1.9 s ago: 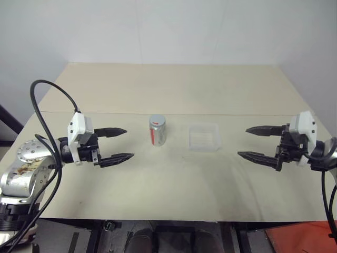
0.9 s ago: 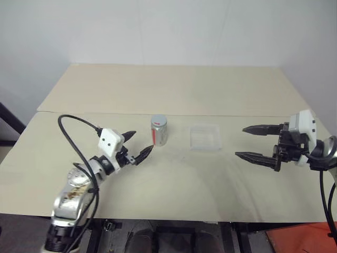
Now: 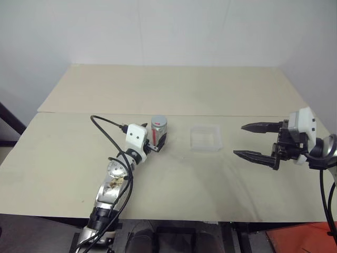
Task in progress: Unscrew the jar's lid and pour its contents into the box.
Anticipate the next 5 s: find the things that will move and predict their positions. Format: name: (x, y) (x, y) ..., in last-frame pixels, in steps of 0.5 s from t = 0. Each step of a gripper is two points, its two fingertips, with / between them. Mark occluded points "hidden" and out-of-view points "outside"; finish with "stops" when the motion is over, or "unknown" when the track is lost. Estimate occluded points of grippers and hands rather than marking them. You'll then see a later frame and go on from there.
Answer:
silver jar with red stripe: (158, 132) (158, 132) (160, 131) (168, 129) (174, 130) (175, 130) (177, 132) (175, 135) (168, 132) (165, 128) (163, 128)
grey lid with red arrow: (158, 120) (158, 120) (160, 120) (168, 114) (174, 113) (175, 114) (177, 116) (176, 120) (168, 115) (164, 112) (163, 112)
left gripper: (148, 123)/(167, 133) (153, 120)/(170, 128) (155, 121)/(169, 125) (169, 116)/(178, 127) (177, 114)/(184, 129) (179, 115)/(185, 130) (180, 118)/(186, 134) (179, 121)/(184, 138) (172, 117)/(178, 132) (168, 114)/(175, 127) (167, 114)/(173, 127)
right gripper: (241, 128)/(233, 152) (240, 129)/(232, 153) (239, 130)/(231, 155) (206, 105)/(198, 129) (182, 97)/(172, 118) (173, 103)/(164, 118) (172, 107)/(167, 122) (171, 109)/(171, 129) (172, 102)/(167, 124) (170, 97)/(159, 119) (183, 96)/(170, 115)

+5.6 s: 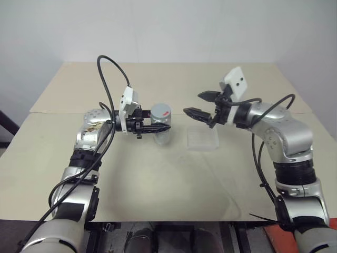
silver jar with red stripe: (162, 126) (167, 124) (169, 123) (168, 122) (168, 121) (168, 121) (170, 121) (168, 120) (167, 120) (165, 120) (168, 122)
grey lid with red arrow: (161, 111) (166, 108) (169, 106) (167, 105) (167, 105) (168, 105) (169, 104) (167, 104) (167, 104) (165, 105) (168, 106)
left gripper: (165, 113)/(171, 126) (169, 110)/(176, 124) (172, 109)/(178, 123) (170, 108)/(177, 122) (170, 108)/(176, 122) (171, 108)/(177, 122) (172, 108)/(179, 122) (170, 107)/(177, 121) (170, 107)/(176, 121) (169, 107)/(176, 121) (172, 109)/(178, 123)
right gripper: (198, 95)/(183, 110) (178, 92)/(164, 110) (164, 92)/(151, 111) (166, 92)/(152, 110) (173, 94)/(160, 113) (171, 92)/(158, 111) (166, 90)/(153, 109) (166, 89)/(152, 108) (178, 92)/(165, 110) (190, 91)/(176, 109) (179, 93)/(166, 112)

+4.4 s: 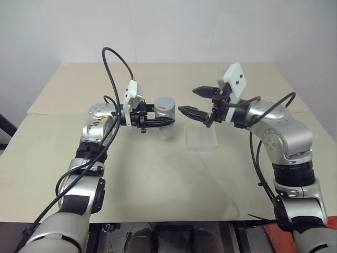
silver jar with red stripe: (165, 120) (168, 122) (169, 122) (169, 124) (167, 128) (166, 132) (161, 124) (157, 113) (166, 113) (188, 103) (205, 99)
grey lid with red arrow: (165, 104) (167, 106) (168, 106) (170, 104) (173, 101) (176, 97) (208, 104) (242, 128) (235, 139) stops
left gripper: (168, 107)/(175, 121) (171, 109)/(178, 122) (172, 109)/(179, 123) (172, 111)/(178, 125) (171, 115)/(177, 129) (169, 120)/(175, 134) (164, 113)/(171, 126) (160, 103)/(168, 115) (169, 104)/(175, 115) (198, 102)/(197, 105) (219, 105)/(212, 101)
right gripper: (192, 91)/(178, 108) (181, 93)/(168, 111) (173, 94)/(161, 113) (171, 94)/(159, 112) (173, 91)/(162, 108) (175, 88)/(166, 103) (207, 98)/(198, 109) (243, 123)/(232, 129) (235, 133)/(223, 140) (237, 129)/(225, 139) (240, 123)/(226, 135)

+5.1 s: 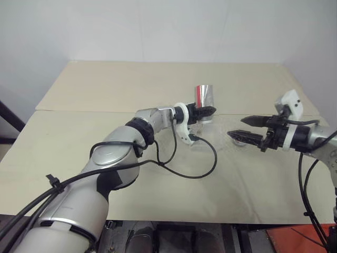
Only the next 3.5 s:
silver jar with red stripe: (204, 103) (198, 100) (177, 96) (169, 107) (160, 117) (157, 122) stops
left gripper: (216, 109)/(211, 105) (209, 103)/(206, 102) (178, 88)/(187, 98) (167, 99)/(180, 108) (157, 109)/(172, 117) (147, 122)/(163, 135) (128, 116)/(138, 138) (130, 115)/(138, 139)
right gripper: (241, 120)/(227, 133) (241, 122)/(228, 134) (240, 121)/(227, 135) (240, 122)/(227, 135) (240, 123)/(227, 136) (241, 123)/(229, 137) (243, 127)/(231, 142) (246, 126)/(234, 142)

